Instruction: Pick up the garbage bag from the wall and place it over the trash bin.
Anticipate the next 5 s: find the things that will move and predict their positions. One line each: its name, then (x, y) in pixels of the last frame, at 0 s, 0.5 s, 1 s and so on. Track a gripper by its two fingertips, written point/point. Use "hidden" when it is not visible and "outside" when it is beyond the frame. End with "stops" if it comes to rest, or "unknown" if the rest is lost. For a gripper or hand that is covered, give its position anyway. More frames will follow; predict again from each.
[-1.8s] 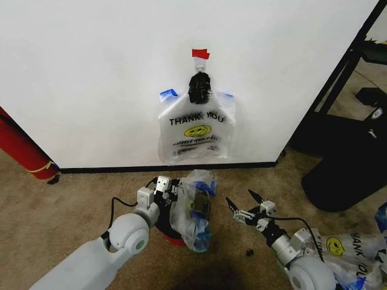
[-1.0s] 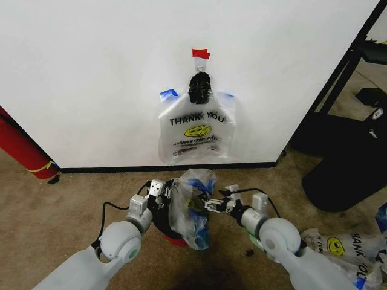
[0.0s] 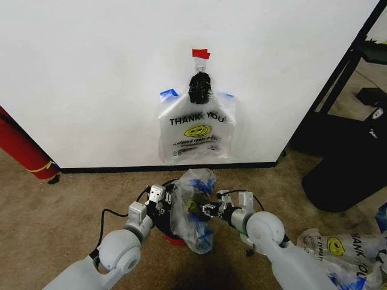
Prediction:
translucent smiley bag with blue handles: (193, 210) (198, 207) (202, 204) (207, 201) (213, 198) (211, 198) (208, 198) (206, 198) (207, 200) (208, 202) (204, 201)
red bin with black interior: (180, 213) (190, 212) (201, 211) (212, 210) (219, 204) (216, 206) (213, 207) (211, 209) (212, 210) (212, 211) (209, 204)
robot's left gripper: (173, 185)/(173, 185) (176, 191)/(176, 191) (170, 183)/(170, 183) (161, 187)/(161, 187) (166, 173)/(176, 182) (186, 179)/(193, 200) (184, 175)/(192, 186) (189, 180)/(195, 192) (193, 182)/(199, 192) (194, 183)/(194, 183) (172, 165)/(172, 165)
robot's right gripper: (209, 203)/(199, 204) (210, 200)/(210, 200) (230, 199)/(229, 199) (237, 197)/(237, 197) (244, 193)/(243, 193) (240, 190)/(240, 190) (236, 192)/(236, 192) (236, 191)/(236, 191) (234, 193)/(234, 193) (234, 193)/(234, 193) (233, 184)/(233, 184)

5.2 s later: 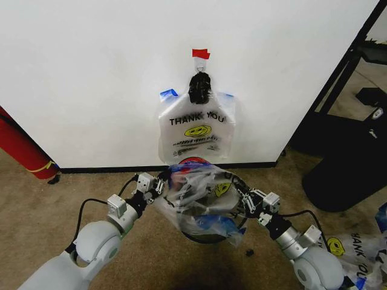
translucent smiley bag with blue handles: (203, 200) (209, 193) (212, 195) (209, 193) (209, 193) (210, 193) (219, 198) (219, 201) (215, 198) (214, 195) (217, 191)
red bin with black interior: (207, 201) (213, 197) (216, 195) (216, 188) (215, 187) (216, 187) (220, 193) (221, 196) (217, 196) (216, 192) (220, 188)
robot's left gripper: (169, 171)/(169, 171) (160, 158)/(167, 161) (195, 189)/(211, 214) (203, 206)/(218, 229) (200, 207)/(207, 215) (200, 209)/(200, 209) (206, 226)/(206, 227) (189, 220)/(189, 220) (181, 211)/(181, 211) (188, 215)/(190, 221) (180, 212)/(185, 234)
robot's right gripper: (235, 181)/(235, 181) (240, 182)/(240, 182) (242, 180)/(242, 180) (238, 179)/(238, 179) (234, 180)/(234, 180) (238, 177)/(238, 177) (248, 182)/(248, 182) (248, 187)/(248, 187) (243, 188)/(243, 188) (239, 188)/(239, 188) (244, 185)/(244, 185)

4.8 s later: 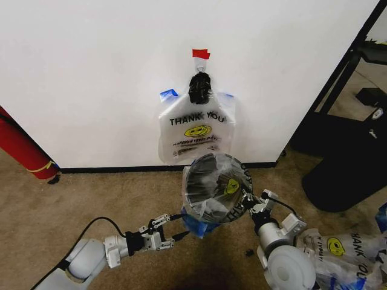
translucent smiley bag with blue handles: (216, 193) (219, 189) (209, 190) (204, 193) (200, 196) (197, 199) (192, 201) (186, 206) (183, 207) (183, 206) (182, 204)
red bin with black interior: (218, 188) (222, 186) (212, 188) (205, 191) (202, 195) (199, 199) (194, 202) (188, 207) (185, 207) (184, 204) (183, 201)
robot's left gripper: (184, 215)/(188, 231) (165, 183)/(177, 207) (167, 168)/(189, 183) (205, 192)/(215, 196) (195, 192)/(196, 192) (199, 196)/(199, 196) (193, 188)/(193, 188) (187, 183)/(187, 183) (187, 183)/(187, 183) (186, 190)/(187, 190) (188, 200)/(188, 200)
robot's right gripper: (242, 186)/(242, 186) (247, 183)/(247, 183) (241, 181)/(241, 181) (227, 182)/(227, 182) (225, 181)/(225, 181) (225, 185)/(225, 185) (219, 189)/(219, 189) (215, 193)/(215, 193) (210, 196)/(210, 196) (216, 189)/(216, 189) (210, 190)/(210, 190)

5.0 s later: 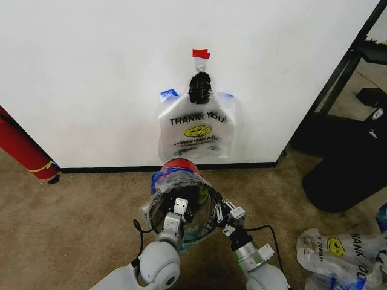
translucent smiley bag with blue handles: (182, 204) (181, 204) (180, 202) (182, 202) (181, 202) (180, 202) (180, 201) (179, 198) stops
red bin with black interior: (183, 201) (182, 198) (183, 196) (184, 196) (183, 195) (182, 194) (182, 194) (182, 192) stops
robot's left gripper: (188, 200)/(188, 200) (181, 188)/(182, 188) (186, 186)/(186, 186) (186, 203)/(186, 204) (185, 209)/(185, 209) (180, 195)/(180, 195) (182, 188)/(182, 188) (195, 199)/(195, 199) (188, 196)/(188, 196) (181, 179)/(181, 179) (196, 176)/(196, 176)

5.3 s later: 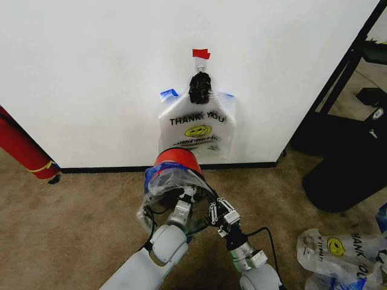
translucent smiley bag with blue handles: (177, 199) (183, 198) (185, 195) (200, 198) (215, 188) (216, 181) (212, 183) (209, 186) (207, 185) (209, 179) (213, 175)
red bin with black interior: (179, 193) (185, 192) (188, 193) (204, 193) (221, 184) (221, 180) (216, 182) (211, 186) (209, 186) (211, 179) (215, 176)
robot's left gripper: (197, 174)/(197, 174) (197, 180)/(197, 180) (215, 191)/(216, 191) (183, 156)/(200, 168) (162, 175)/(186, 196) (161, 176)/(186, 191) (151, 189)/(173, 200) (154, 179)/(175, 191) (164, 177)/(184, 193) (169, 181)/(188, 199) (166, 184)/(186, 201)
robot's right gripper: (206, 187)/(206, 188) (215, 185)/(215, 185) (216, 186)/(216, 186) (229, 189)/(229, 189) (247, 187)/(247, 187) (248, 183)/(248, 183) (246, 177)/(246, 177) (237, 191)/(237, 191) (230, 194)/(230, 194) (237, 180)/(237, 180) (241, 178)/(240, 178)

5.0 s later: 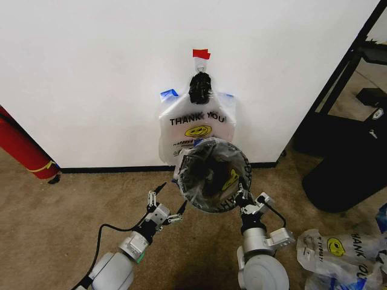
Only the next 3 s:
translucent smiley bag with blue handles: (213, 175) (209, 183) (205, 190) (202, 196) (201, 199) (199, 203) (198, 205)
red bin with black interior: (215, 176) (211, 183) (207, 191) (204, 197) (202, 201) (200, 205) (198, 207)
robot's left gripper: (166, 184)/(186, 201) (155, 181)/(174, 195) (148, 179)/(167, 192) (121, 180)/(143, 188) (128, 183)/(150, 190) (129, 184)/(152, 191) (128, 162)/(155, 165)
robot's right gripper: (241, 178)/(240, 178) (238, 186)/(238, 186) (235, 185)/(235, 185) (226, 202)/(226, 202) (226, 204)/(225, 203) (233, 208)/(223, 201) (249, 165)/(224, 166)

